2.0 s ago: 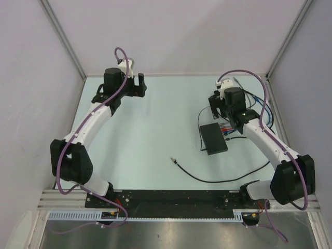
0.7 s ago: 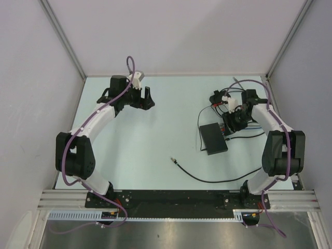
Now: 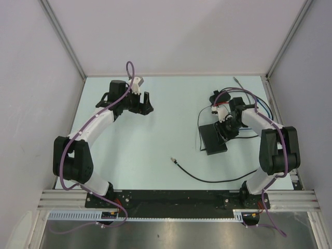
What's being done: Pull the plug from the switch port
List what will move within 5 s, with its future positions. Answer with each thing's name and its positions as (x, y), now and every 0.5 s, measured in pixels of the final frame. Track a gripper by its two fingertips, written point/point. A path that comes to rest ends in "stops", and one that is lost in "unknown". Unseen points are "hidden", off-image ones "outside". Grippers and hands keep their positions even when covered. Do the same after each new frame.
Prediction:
black network switch: (213, 139) (210, 139) (193, 137) (190, 135) stops
grey ethernet cable: (246, 106) (245, 107) (237, 115) stops
red ethernet cable: (235, 116) (233, 117) (227, 120) stops
blue ethernet cable: (257, 118) (256, 120) (245, 128) (241, 130) stops
long black ethernet cable: (237, 165) (236, 166) (231, 168) stops
robot's left gripper: (141, 105)/(153, 109) (141, 106)/(153, 109) (141, 106)/(153, 109) (146, 108)/(157, 112) (153, 116)/(160, 121) (166, 115)/(170, 127) (185, 129)/(186, 140) (178, 131)/(179, 139) (176, 133)/(176, 141) (179, 138)/(178, 143) (179, 139)/(179, 143)
robot's right gripper: (219, 144)/(224, 141) (217, 147)/(221, 144) (200, 146)/(203, 143) (203, 135)/(208, 131) (194, 128)/(197, 125) (190, 132)/(191, 132) stops

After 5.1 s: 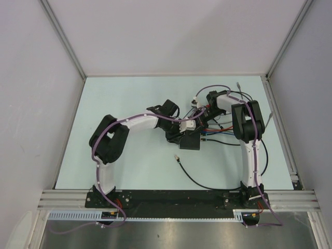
robot's left gripper: (179, 139)/(180, 143) (177, 140)/(178, 145) (178, 140)/(178, 145) (179, 141)/(179, 145) (179, 143)/(179, 143) (179, 144)/(179, 144) (178, 143)/(178, 143) (178, 143)/(178, 143) (175, 141)/(175, 141) (164, 136)/(164, 136) (163, 96)/(163, 96)
robot's right gripper: (189, 134)/(189, 134) (189, 134)/(189, 134) (189, 134)/(189, 134) (189, 134)/(189, 134) (189, 134)/(189, 134) (189, 134)/(189, 134) (189, 134)/(189, 134) (189, 134)/(189, 134) (188, 133)/(188, 133) (187, 133)/(188, 133) (195, 123)/(200, 123)

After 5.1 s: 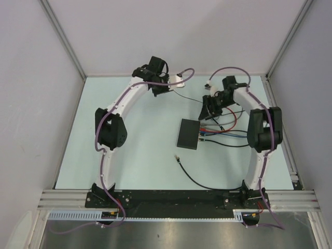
black network switch: (188, 134) (188, 134) (188, 134) (188, 134) (188, 134) (178, 142) stops
grey ethernet cable: (236, 116) (236, 116) (236, 116) (236, 116) (236, 116) (227, 129) stops
red ethernet cable: (225, 120) (225, 120) (225, 120) (225, 120) (225, 120) (216, 127) stops
blue ethernet cable: (240, 131) (240, 131) (240, 131) (240, 131) (240, 131) (231, 141) stops
robot's left gripper: (163, 92)/(163, 92) (155, 81)/(157, 91) (165, 99)/(171, 109) (170, 131)/(172, 133) (170, 130)/(173, 133) (169, 130)/(172, 133) (171, 133)/(171, 134) (175, 139)/(175, 140) (176, 139)/(176, 139) (168, 130)/(171, 132) (170, 134)/(171, 134)
robot's right gripper: (199, 119)/(205, 119) (211, 103)/(219, 101) (208, 112)/(212, 110) (208, 121)/(211, 119) (208, 126)/(210, 124) (198, 135)/(200, 134) (200, 131)/(204, 129) (194, 133)/(196, 132) (192, 134)/(194, 134) stops

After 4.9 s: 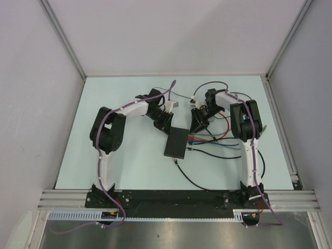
robot's left gripper: (169, 134)/(171, 135) (170, 134)/(170, 134) (170, 134)/(170, 134) (170, 134)/(170, 134) (170, 134)/(170, 134) (170, 134)/(170, 134) (177, 131)/(177, 131) (181, 134)/(181, 134) stops
robot's right gripper: (190, 133)/(192, 133) (191, 133)/(191, 133) (191, 133)/(191, 133) (191, 134)/(191, 134) (191, 134)/(191, 134) (191, 134)/(191, 134) (191, 134)/(192, 134) (191, 134)/(192, 134) (191, 134)/(192, 134) (193, 135)/(193, 135) (197, 136)/(197, 136)

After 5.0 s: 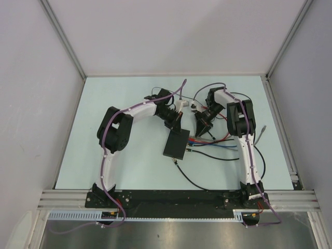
grey ethernet cable: (230, 135) (238, 129) (249, 129) (244, 132) (242, 134) stops
red ethernet cable: (216, 128) (220, 129) (223, 130) stops
robot's left gripper: (181, 133)/(181, 133) (180, 132)/(180, 132) (176, 128)/(176, 128) (174, 127)/(176, 129) (174, 132)/(174, 132) (171, 140)/(171, 140) stops
robot's right gripper: (197, 136)/(197, 137) (215, 115)/(215, 115) (239, 105)/(242, 105) (219, 103)/(228, 102) (199, 130)/(204, 129) (197, 131)/(201, 131) (192, 135)/(195, 136) (191, 134)/(194, 136) (190, 134)/(193, 136) (190, 132)/(193, 134) (189, 132)/(192, 133)

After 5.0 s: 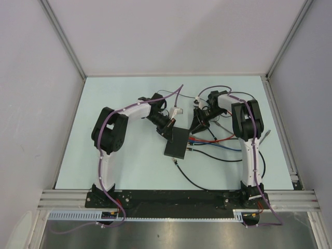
robot's right gripper: (189, 132)/(192, 133) (190, 133)/(192, 135) (191, 135)/(192, 136) (190, 135)/(192, 136) (190, 136)/(191, 137) (190, 137)/(191, 138) (191, 137)/(191, 138) (191, 137)/(191, 138) (192, 139)/(193, 139) (197, 130)/(197, 130) (211, 105)/(211, 105)

